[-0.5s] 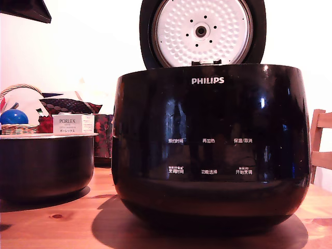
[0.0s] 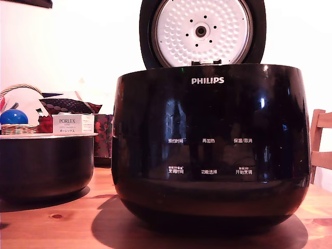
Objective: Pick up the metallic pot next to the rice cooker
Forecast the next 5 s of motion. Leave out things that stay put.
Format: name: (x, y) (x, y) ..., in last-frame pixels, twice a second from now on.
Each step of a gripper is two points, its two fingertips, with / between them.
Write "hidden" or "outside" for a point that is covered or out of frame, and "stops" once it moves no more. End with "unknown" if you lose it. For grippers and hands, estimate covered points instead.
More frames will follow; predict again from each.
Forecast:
dark metallic pot: (40, 168) (40, 168) (40, 168) (40, 168) (40, 168) (40, 168) (40, 168) (40, 168) (37, 158) (32, 118) (29, 90)
black robot gripper: (51, 8)/(51, 4) outside outside outside (18, 122)/(0, 125) (26, 142)/(0, 148) (18, 152)/(1, 157) (12, 156)/(4, 159) (5, 141)/(1, 144) (1, 94)/(0, 96) (0, 61)/(0, 64)

